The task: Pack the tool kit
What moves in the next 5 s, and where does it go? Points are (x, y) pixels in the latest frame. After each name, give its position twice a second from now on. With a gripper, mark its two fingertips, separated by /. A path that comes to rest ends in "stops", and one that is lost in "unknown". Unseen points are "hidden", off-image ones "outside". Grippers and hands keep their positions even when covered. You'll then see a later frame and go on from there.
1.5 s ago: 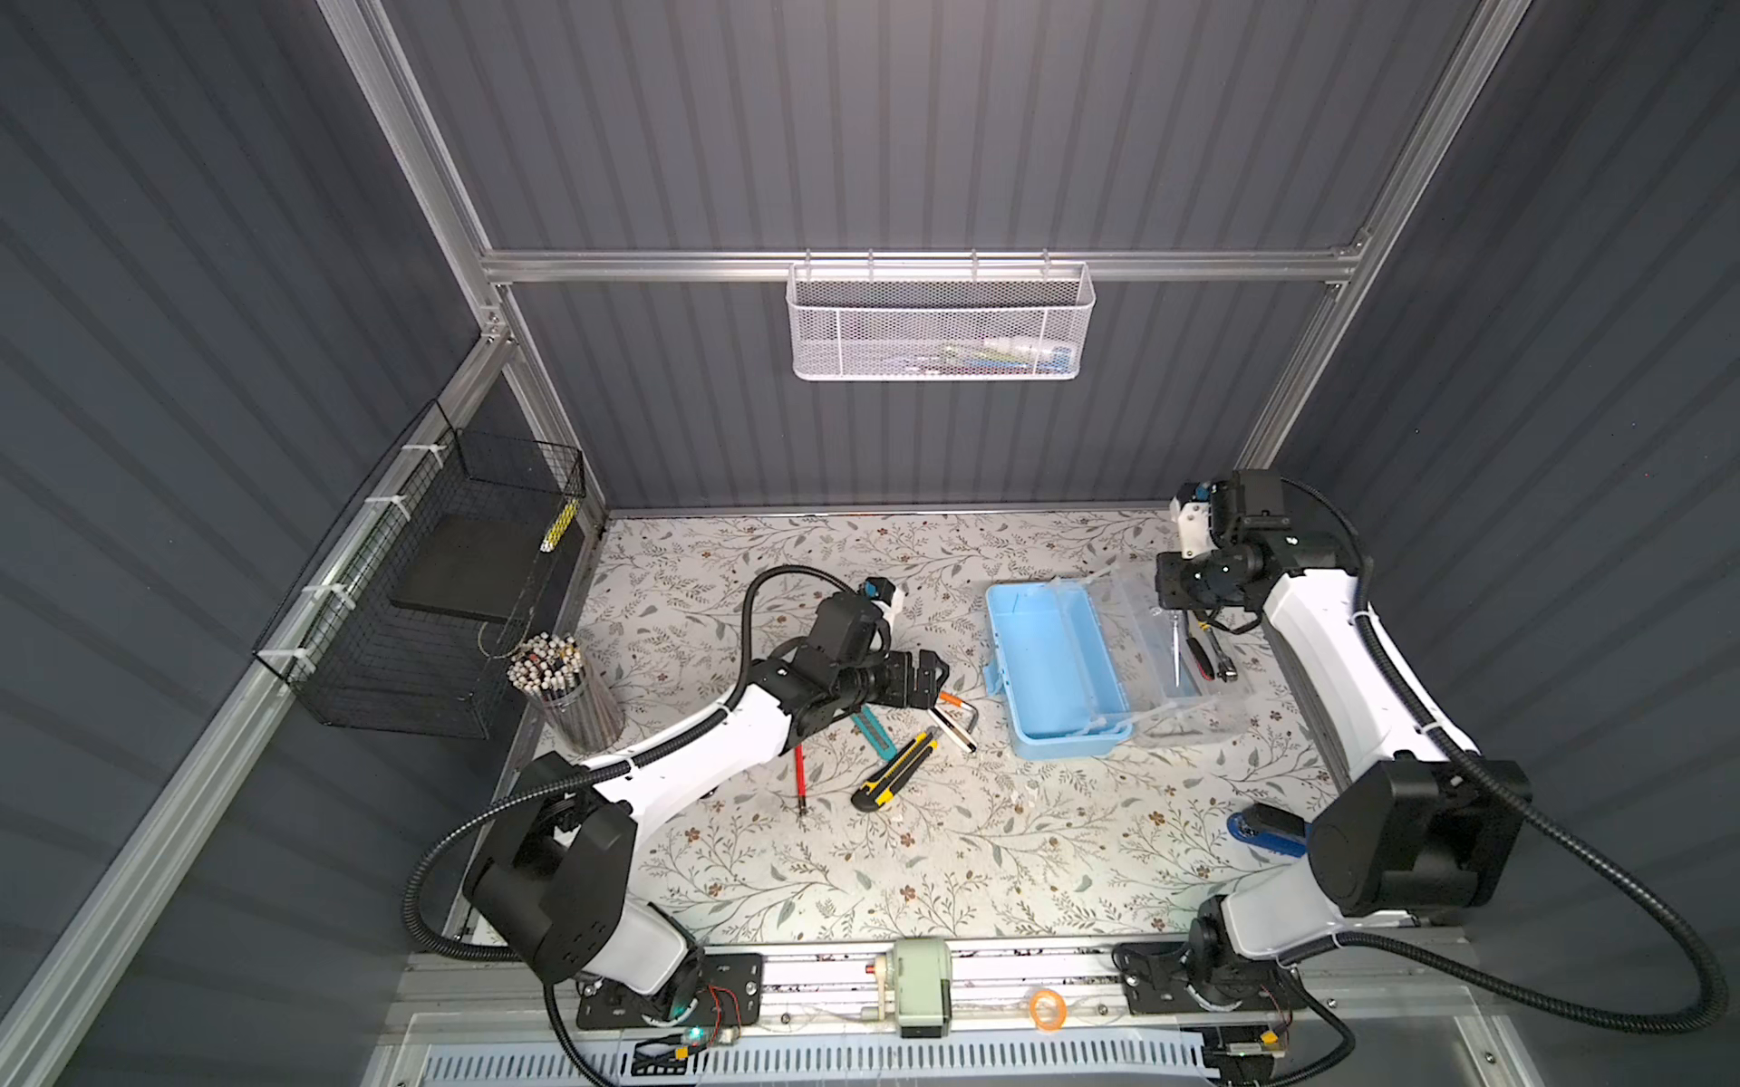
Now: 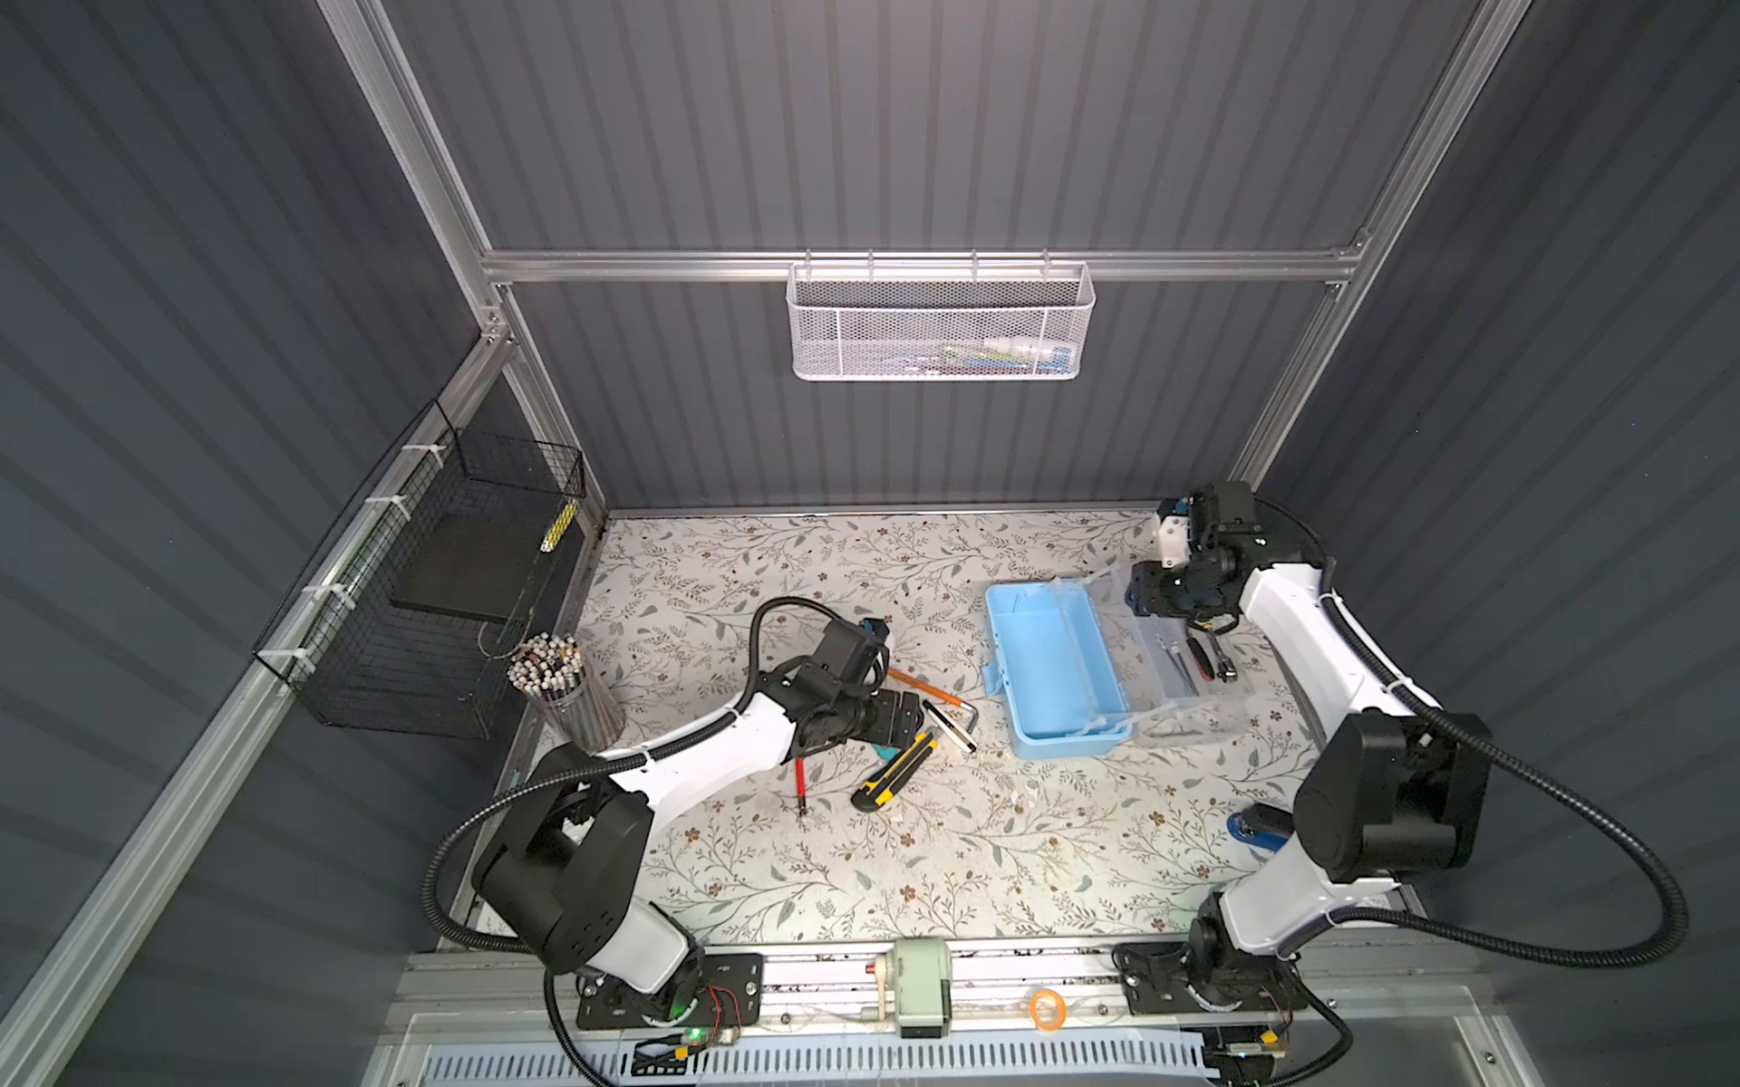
black and yellow utility knife: (892, 769) (892, 769) (892, 769) (896, 762) (912, 742) (928, 720) (947, 697) (963, 691) (973, 688) (1028, 646) (1098, 640)
left gripper: (911, 745)/(922, 707) (905, 768)/(904, 735) (900, 791)/(886, 764) (904, 775)/(891, 756) (920, 752)/(906, 735) (936, 729)/(923, 714) (954, 712)/(941, 697) (967, 710)/(954, 693) (973, 715)/(964, 682) (952, 707)/(956, 666) (918, 713)/(924, 670)
right gripper: (1131, 571)/(1134, 611) (1128, 568)/(1131, 609) (1126, 565)/(1128, 606) (1113, 576)/(1117, 615) (1085, 593)/(1093, 628) (1053, 610)/(1065, 642) (1007, 630)/(1022, 659) (982, 639)/(992, 665) (973, 646)/(981, 667) (1028, 608)/(1040, 627) (1085, 617)/(1103, 615)

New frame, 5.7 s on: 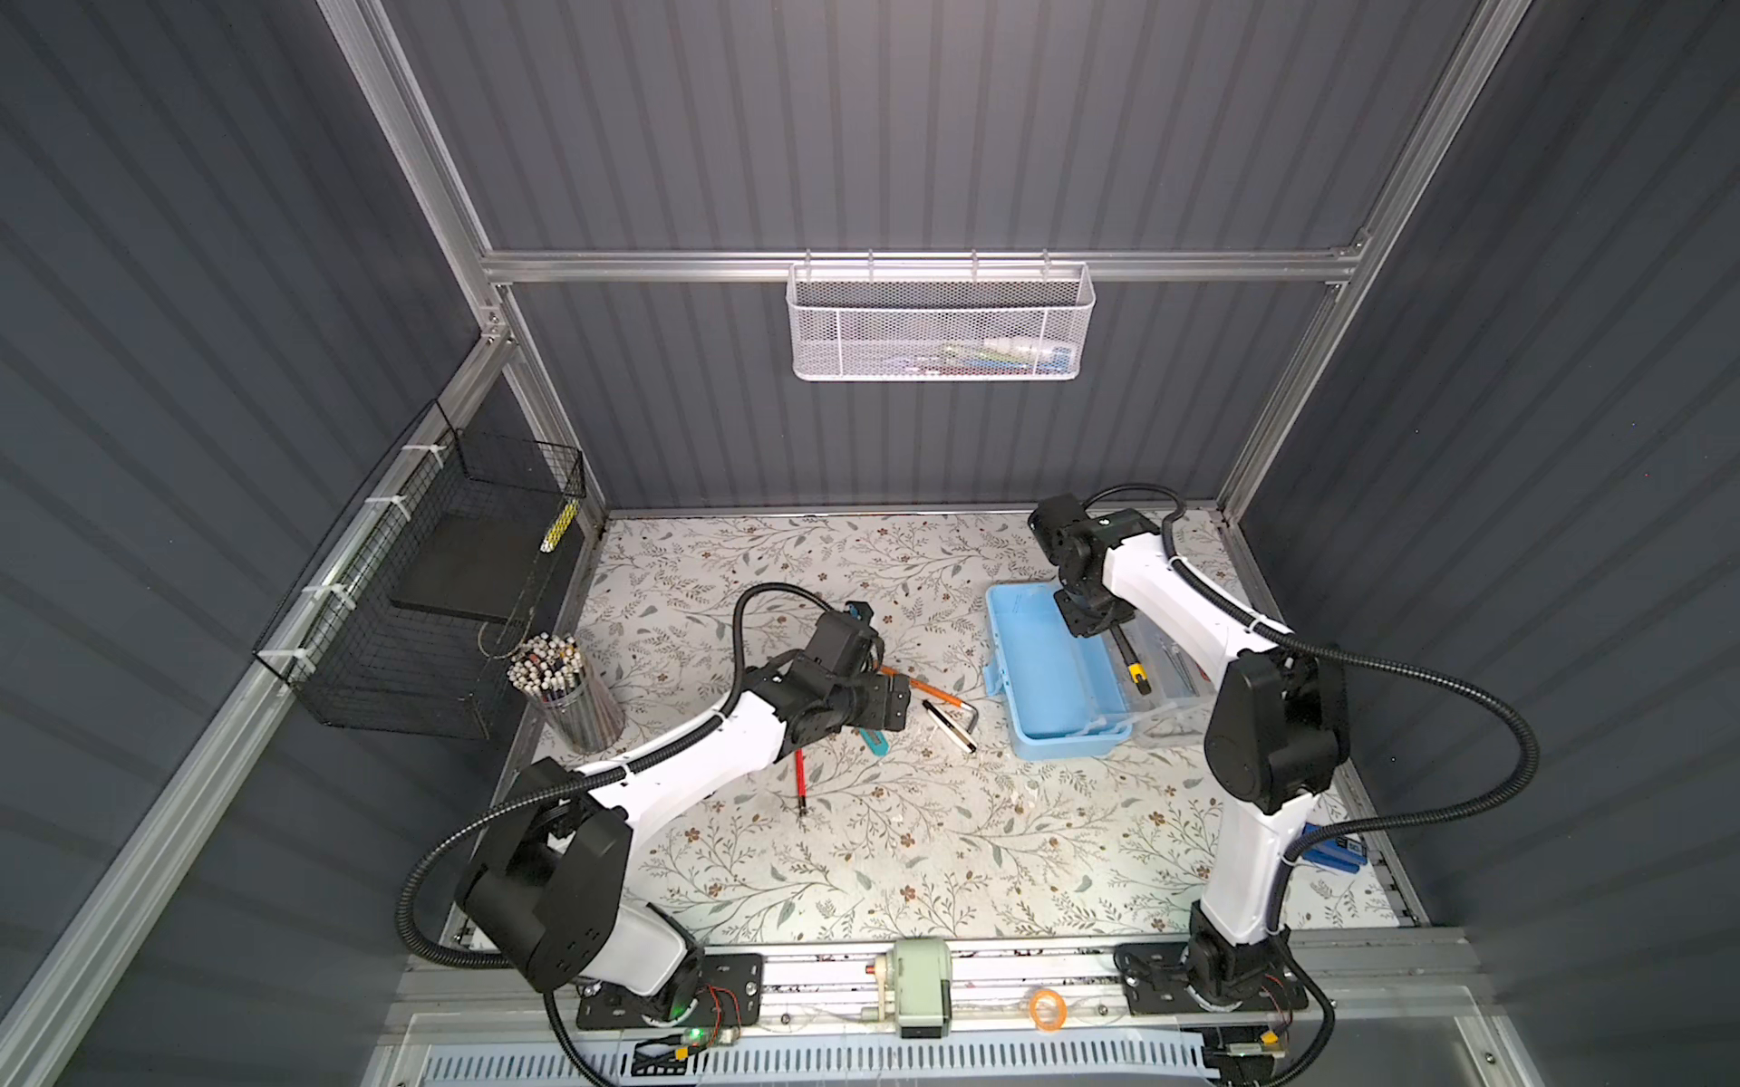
slim black and white cutter: (952, 726) (952, 726) (952, 726) (952, 726) (952, 726) (952, 726) (951, 726) (960, 719) (1017, 671) (1068, 638) (1096, 660)
right gripper: (1104, 628)/(1123, 620) (1087, 633)/(1123, 620) (1064, 630)/(1107, 621) (1006, 651)/(1033, 670) (953, 689)/(972, 720) (930, 723)/(957, 739) (934, 734)/(957, 738) (952, 725)/(969, 723) (1009, 682)/(1027, 684) (1060, 650)/(1079, 654) (1085, 666)/(1104, 666)

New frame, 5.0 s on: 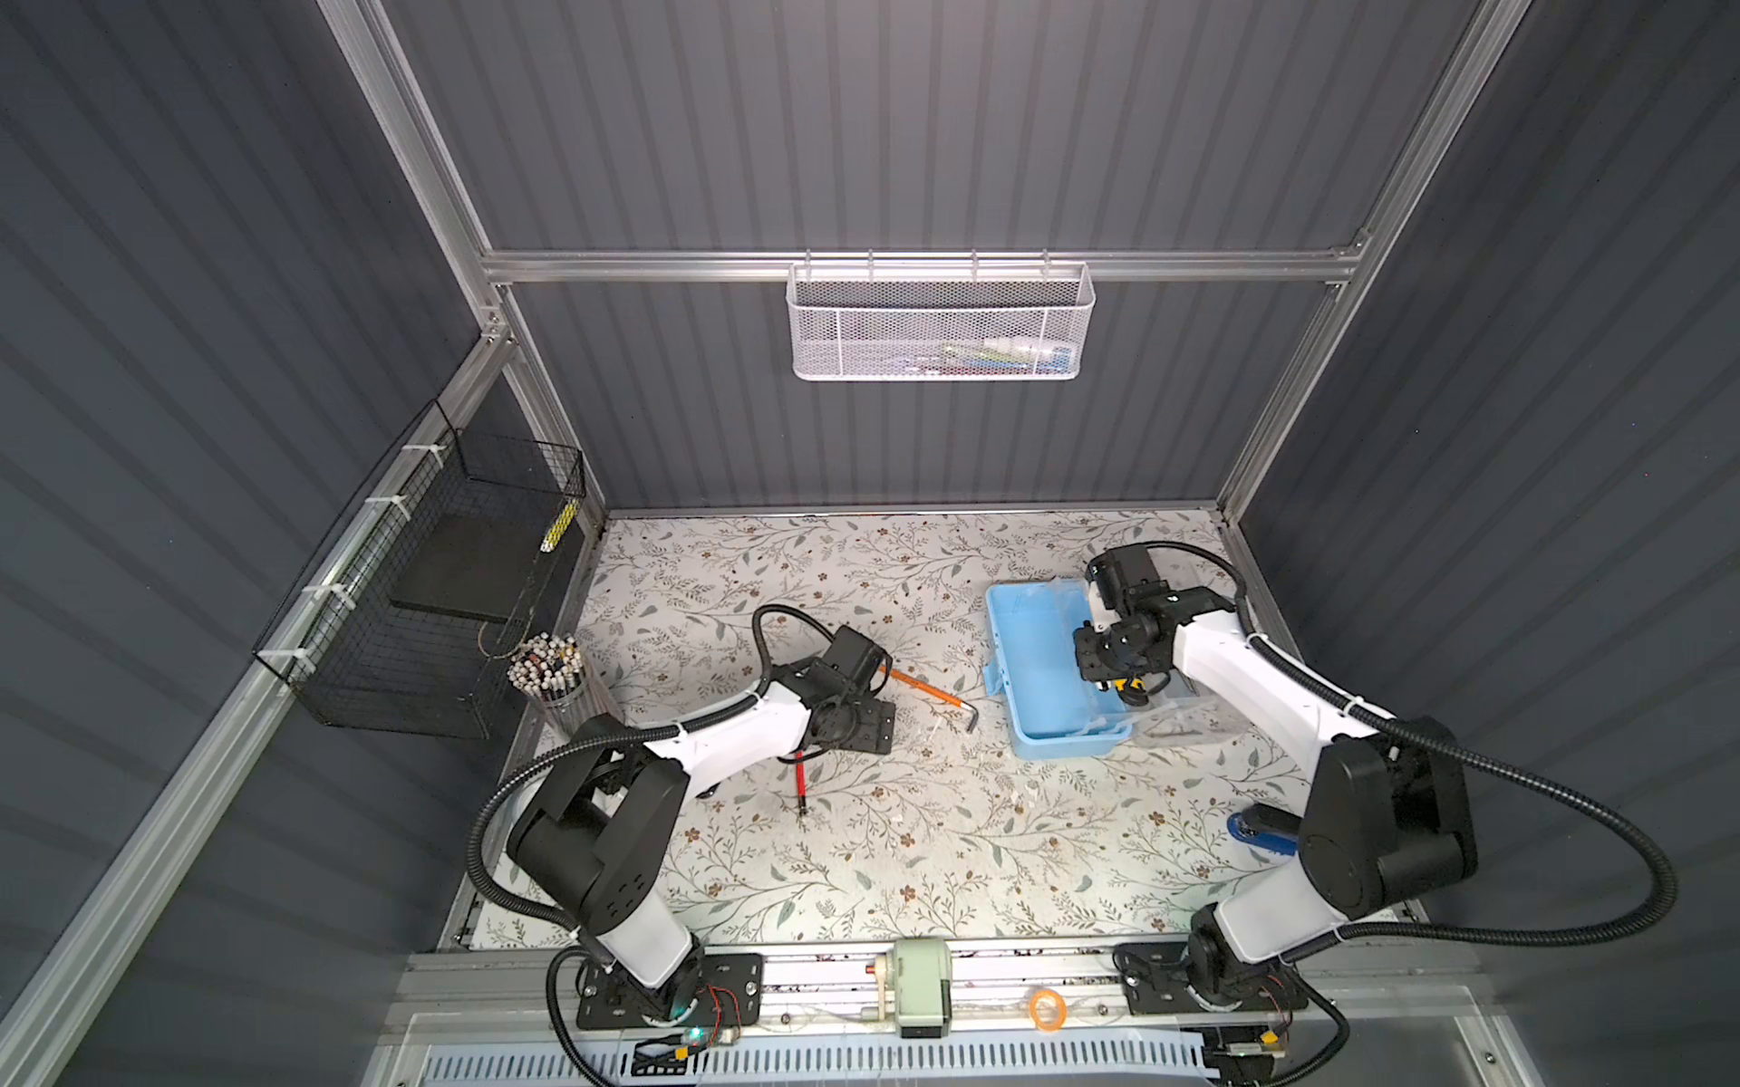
teal utility knife: hidden hidden hidden (870, 728) (866, 728) (859, 730) (864, 728) (876, 724) (901, 708) (931, 690) (960, 671)
left gripper: (889, 753)/(895, 709) (889, 753)/(895, 709) (891, 751)/(896, 709) (892, 747)/(891, 709) (885, 743)/(871, 720) (874, 743)/(851, 733) (875, 744)/(855, 735) (885, 742)/(865, 732) (906, 733)/(894, 719) (930, 723)/(927, 703) (954, 712)/(960, 688)
right gripper: (1085, 666)/(1104, 666) (1089, 676)/(1111, 671) (1086, 672)/(1116, 670) (1081, 644)/(1099, 665) (1078, 625)/(1083, 664) (1077, 625)/(1082, 667) (1044, 629)/(1050, 670) (990, 635)/(998, 673) (969, 636)/(979, 669) (956, 636)/(969, 662) (943, 636)/(960, 655)

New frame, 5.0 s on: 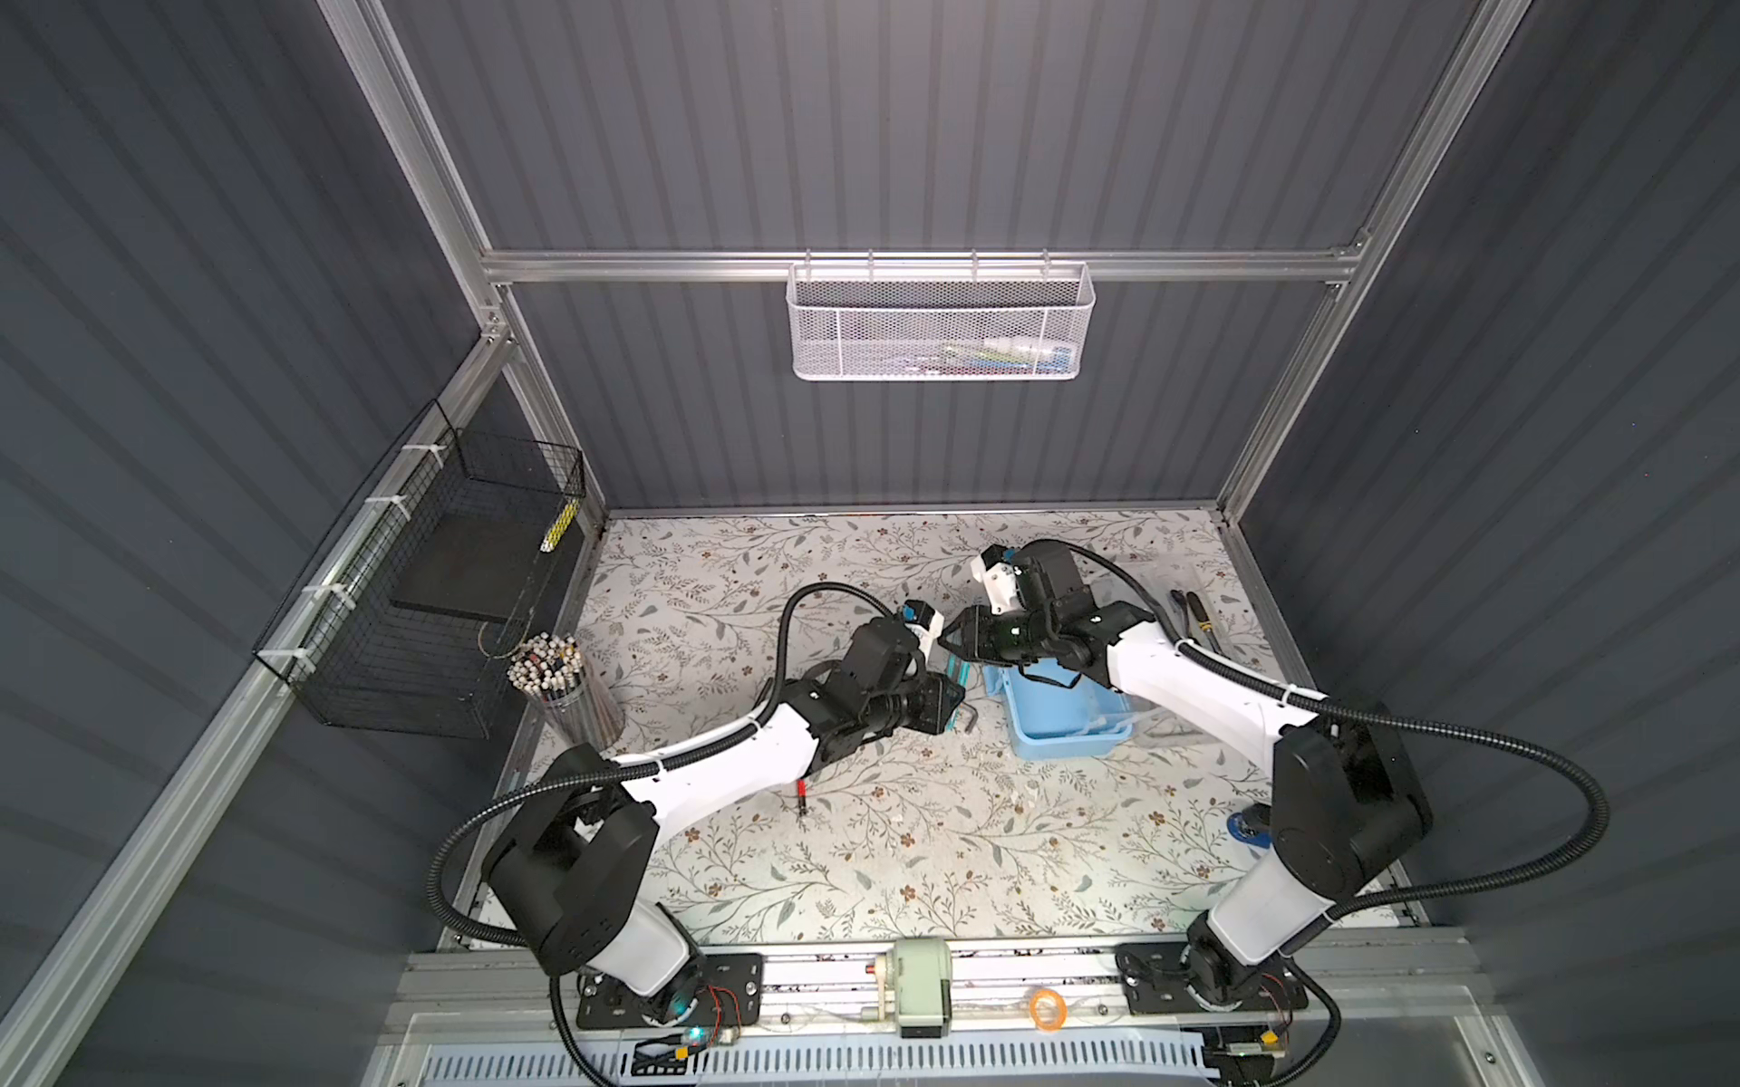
teal utility knife: (960, 671) (988, 665) (1067, 663) (1106, 660) (1104, 661) (1098, 665) stops
left gripper: (954, 712)/(960, 688) (961, 729)/(972, 690) (946, 735)/(956, 691) (943, 742)/(952, 696) (942, 743)/(952, 697) (941, 746)/(952, 699) (940, 748)/(950, 702) (931, 748)/(939, 702) (905, 739)/(905, 694) (869, 735)/(863, 692) (841, 744)/(833, 702)
right gripper: (943, 636)/(960, 655) (971, 630)/(990, 646) (1055, 621)/(1074, 629) (1090, 629)/(1109, 626) (1086, 633)/(1106, 629) (1078, 635)/(1106, 630) (1065, 634)/(1102, 628) (1060, 615)/(1084, 629) (1032, 605)/(1042, 646) (973, 633)/(991, 669) (930, 668)/(955, 692)

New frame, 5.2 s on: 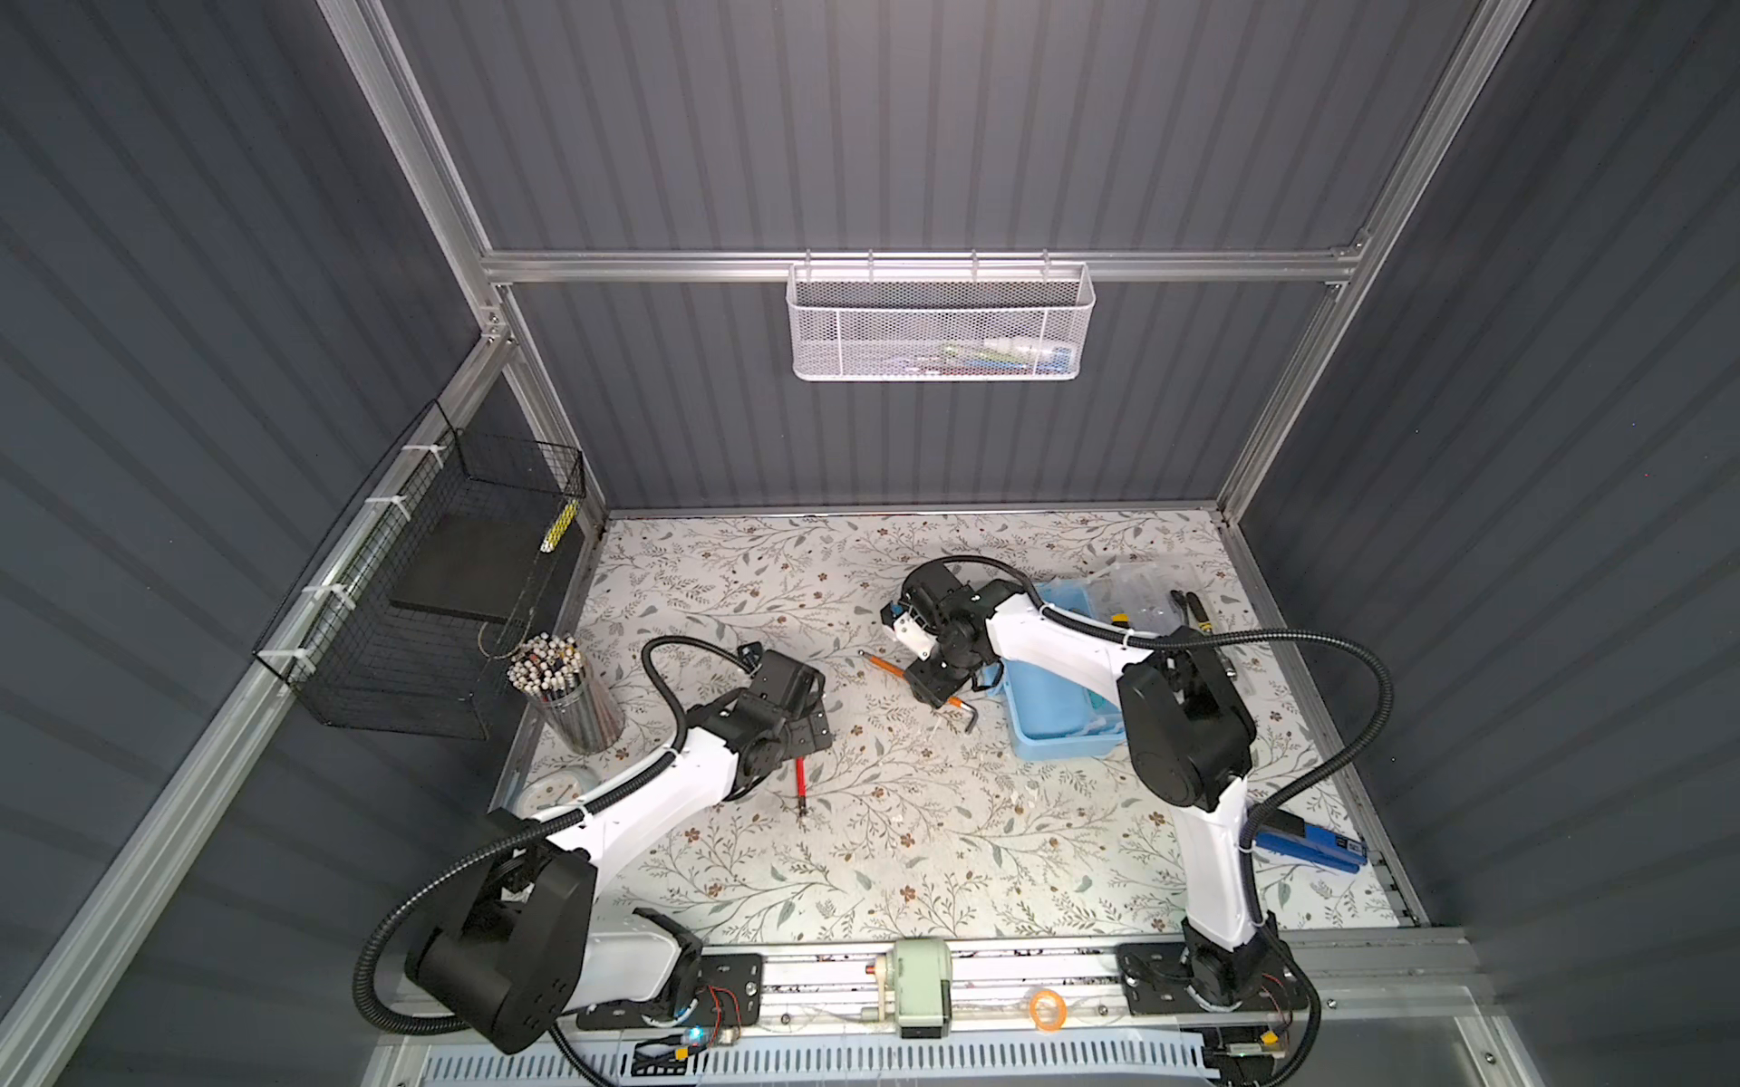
orange hex key: (924, 688) (924, 688) (919, 690) (913, 690) (919, 652) (1014, 630) (1026, 652) (1036, 670) (1029, 680) stops
red hex key: (799, 764) (799, 764) (799, 764) (799, 764) (799, 764) (799, 764) (799, 764) (799, 764) (799, 764) (806, 761) (843, 740)
left gripper: (829, 747)/(821, 707) (829, 753)/(821, 712) (829, 753)/(824, 712) (832, 753)/(824, 712) (832, 753)/(826, 712) (837, 758)/(829, 715) (839, 758)/(832, 715) (841, 758)/(835, 715) (830, 758)/(804, 747) (820, 758)/(799, 755) (853, 740)/(837, 731)
right gripper: (913, 682)/(941, 701) (916, 690)/(938, 704) (922, 693)/(935, 704) (916, 693)/(932, 704) (927, 666)/(943, 677) (1019, 647)/(1036, 658) (1024, 662)/(1042, 667) (1026, 674)/(1048, 675) (1018, 657)/(1043, 674) (1019, 620)/(1033, 654) (987, 621)/(999, 653)

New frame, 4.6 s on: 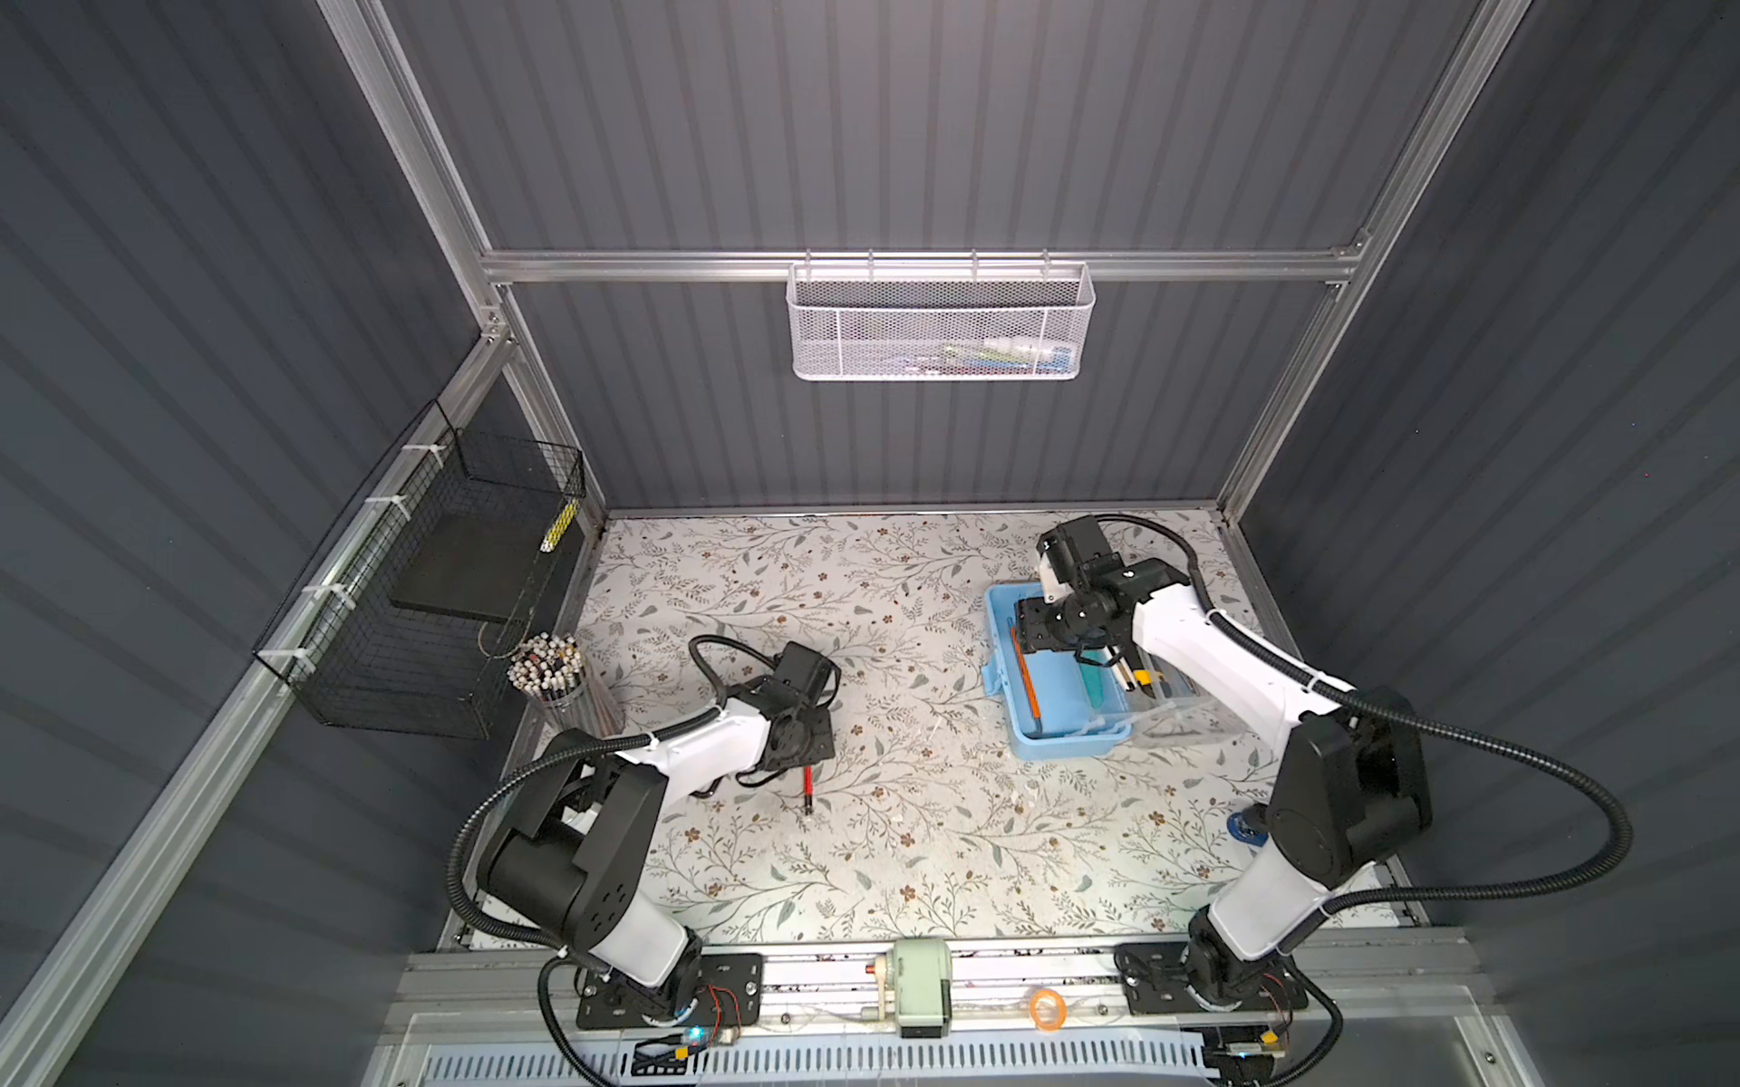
red hex key: (808, 761) (852, 735) (897, 708) (914, 702) (924, 704) (932, 698) (932, 703) (964, 689) (1001, 672) (1035, 658) (1030, 660)
left gripper: (818, 758)/(799, 755) (862, 736)/(847, 725) (905, 714)/(894, 695) (920, 708)/(912, 688) (927, 707)/(924, 685) (935, 704)/(935, 685) (933, 711)/(940, 682) (903, 715)/(906, 680) (868, 718)/(867, 678) (834, 726)/(829, 682) (813, 728)/(810, 685)
right gripper: (1019, 611)/(1030, 649) (979, 623)/(991, 653) (938, 635)/(952, 657) (931, 634)/(943, 654) (932, 636)/(943, 652) (938, 636)/(946, 649) (938, 636)/(946, 649) (971, 623)/(980, 636) (1008, 608)/(1018, 621) (1040, 595)/(1051, 609) (1033, 598)/(1044, 611)

